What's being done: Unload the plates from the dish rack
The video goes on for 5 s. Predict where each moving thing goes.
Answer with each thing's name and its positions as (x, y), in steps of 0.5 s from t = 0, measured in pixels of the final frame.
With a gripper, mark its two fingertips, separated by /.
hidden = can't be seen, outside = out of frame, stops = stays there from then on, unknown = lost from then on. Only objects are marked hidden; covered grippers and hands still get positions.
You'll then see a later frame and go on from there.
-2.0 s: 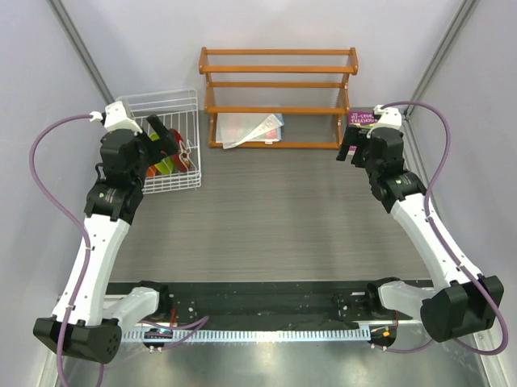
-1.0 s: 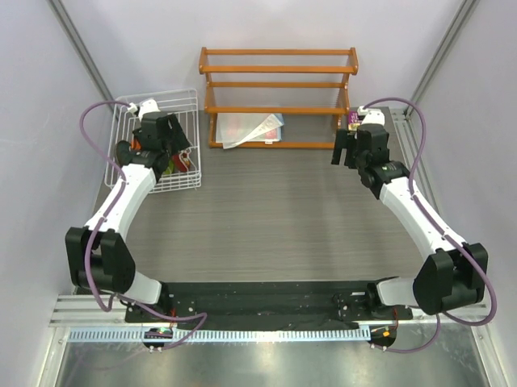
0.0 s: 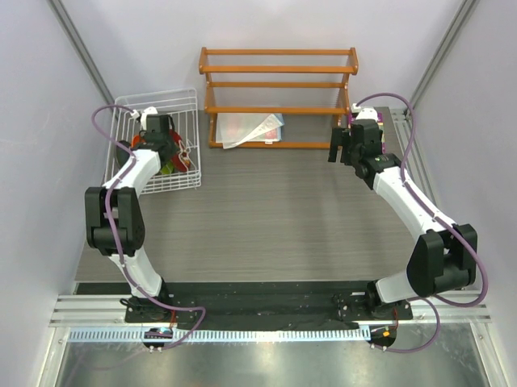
red floral plate: (179, 151) (179, 151) (174, 148) (171, 141) (204, 140) (244, 153) (261, 160) (266, 166) (297, 187) (301, 199) (302, 201)
robot's left gripper: (167, 151)/(168, 151) (168, 151)/(168, 151) (163, 146)/(164, 146) (158, 140)/(159, 140) (197, 149)/(197, 149) (236, 159)/(236, 159) (249, 163)/(250, 162) (240, 166)/(258, 159) (194, 156)/(221, 147) (161, 160)/(189, 149) (156, 162)/(184, 151)
robot's right gripper: (334, 152)/(362, 154) (334, 153)/(362, 155) (334, 157)/(362, 159) (331, 156)/(360, 158) (301, 159)/(322, 164) (277, 164)/(291, 170) (273, 163)/(280, 168) (281, 166)/(281, 167) (313, 188)/(314, 188) (316, 201)/(317, 201) (317, 204)/(325, 207)

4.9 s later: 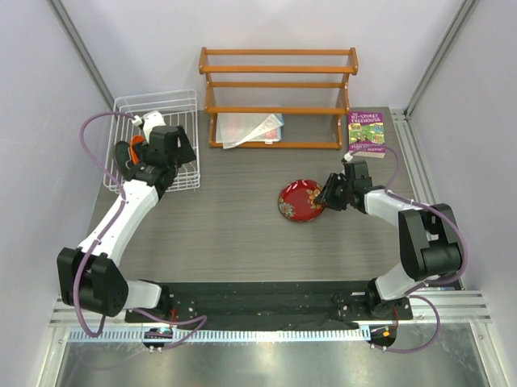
lime green plate: hidden hidden (160, 154) (161, 152) (162, 151) (174, 140) (236, 158) (260, 172) (288, 182) (307, 197) (302, 201)
robot's left gripper: (157, 161)/(185, 150) (151, 165)/(178, 154) (140, 164)/(165, 153) (153, 157)/(159, 154) (153, 154)/(154, 154) (160, 142)/(160, 142) (228, 165)/(229, 165) (253, 176)/(253, 176) (227, 178)/(251, 171) (167, 160)/(197, 151) (150, 163)/(179, 152)
robot's right gripper: (315, 201)/(321, 204) (322, 200)/(339, 206) (329, 190)/(347, 196) (327, 190)/(345, 196) (327, 190)/(344, 195) (324, 184)/(343, 190) (287, 173)/(304, 177) (274, 173)/(284, 176) (297, 176)/(297, 176) (325, 198)/(325, 198) (315, 202)/(323, 205)

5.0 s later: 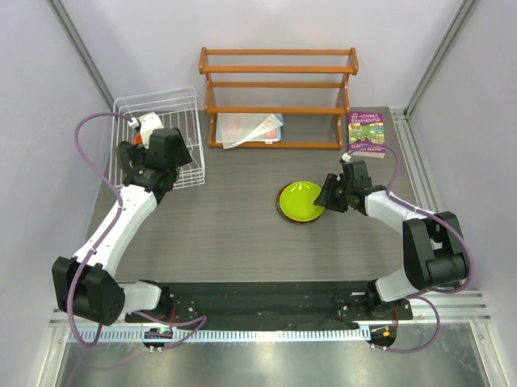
orange plate: (146, 156) hidden (146, 156) (148, 155) (141, 142) (147, 132) (200, 153) (215, 157) (228, 162) (280, 169) (305, 191)
robot's left gripper: (149, 164)/(178, 152) (139, 169)/(166, 156) (133, 165)/(156, 153) (140, 162)/(145, 159) (135, 155)/(135, 155) (140, 145)/(141, 145) (191, 165)/(191, 165) (205, 171)/(206, 171) (210, 173)/(214, 170) (176, 169)/(199, 156) (138, 164)/(166, 149)
robot's right gripper: (315, 203)/(324, 206) (323, 197)/(339, 201) (324, 186)/(341, 190) (322, 187)/(339, 191) (322, 187)/(338, 191) (319, 175)/(340, 179) (265, 166)/(279, 170) (235, 157)/(246, 161) (237, 158)/(238, 159) (300, 165)/(302, 165) (320, 192)/(322, 192)

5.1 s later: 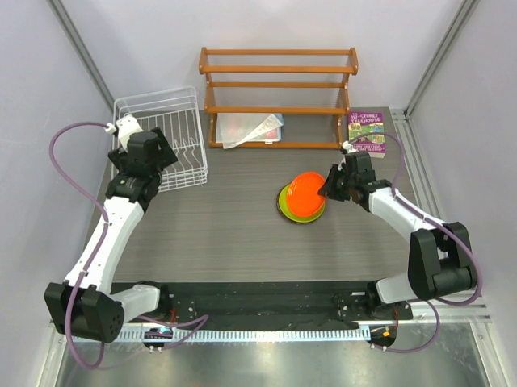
dark teal plate: hidden hidden hidden hidden hidden (131, 160) (131, 160) (131, 160) (129, 156) (126, 148) (161, 138)
robot's left gripper: (136, 165)/(164, 150) (135, 168)/(163, 153) (138, 169)/(165, 156) (118, 166)/(145, 151) (115, 171)/(138, 157) (117, 168)/(132, 157) (120, 167)/(129, 159) (123, 164)/(126, 161) (122, 161)/(126, 159) (117, 153)/(119, 152) (144, 143)/(147, 141)
robot's right gripper: (320, 192)/(322, 193) (311, 195)/(323, 198) (311, 202)/(328, 204) (318, 196)/(338, 198) (318, 182)/(338, 186) (313, 187)/(333, 191) (311, 188)/(330, 191) (308, 188)/(327, 191) (308, 187)/(327, 190) (309, 187)/(328, 190) (311, 173)/(332, 177)

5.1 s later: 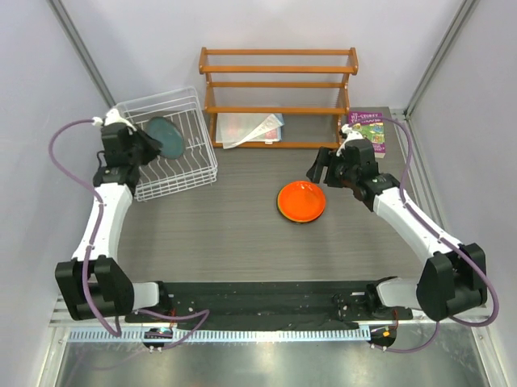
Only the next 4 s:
dark teal plate: (165, 137) (236, 160) (263, 169) (271, 171) (297, 185) (301, 195) (303, 198) stops
robot's left gripper: (158, 145)/(160, 143) (225, 165)/(227, 164) (257, 177)/(259, 177) (249, 176)/(257, 173) (210, 171)/(237, 165) (183, 176)/(212, 169) (179, 179)/(209, 173) stops
robot's right gripper: (308, 174)/(328, 176) (283, 174)/(299, 176) (268, 174)/(280, 178) (278, 169)/(280, 169) (307, 183)/(310, 184) (312, 193)/(314, 194) (311, 194)/(321, 197) (310, 193)/(327, 196) (327, 189)/(349, 192)

